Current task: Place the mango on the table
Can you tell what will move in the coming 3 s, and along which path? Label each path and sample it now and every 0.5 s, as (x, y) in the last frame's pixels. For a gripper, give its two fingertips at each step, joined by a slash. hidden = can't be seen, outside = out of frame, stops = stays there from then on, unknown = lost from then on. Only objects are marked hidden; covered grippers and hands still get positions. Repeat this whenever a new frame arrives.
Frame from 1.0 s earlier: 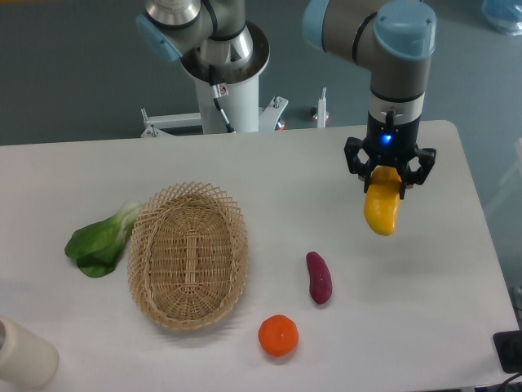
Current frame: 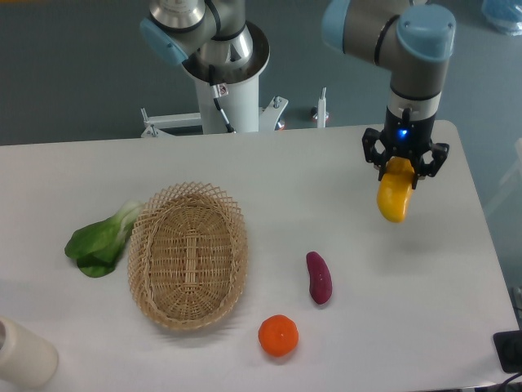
yellow mango: (396, 189) (396, 204) (392, 220) (385, 221) stops
gripper: (408, 184)/(386, 178) (413, 202)/(392, 197) (402, 215)/(382, 209) (397, 216)/(376, 209) (399, 216)/(374, 209) (415, 216)/(373, 204) (429, 214)/(385, 203)

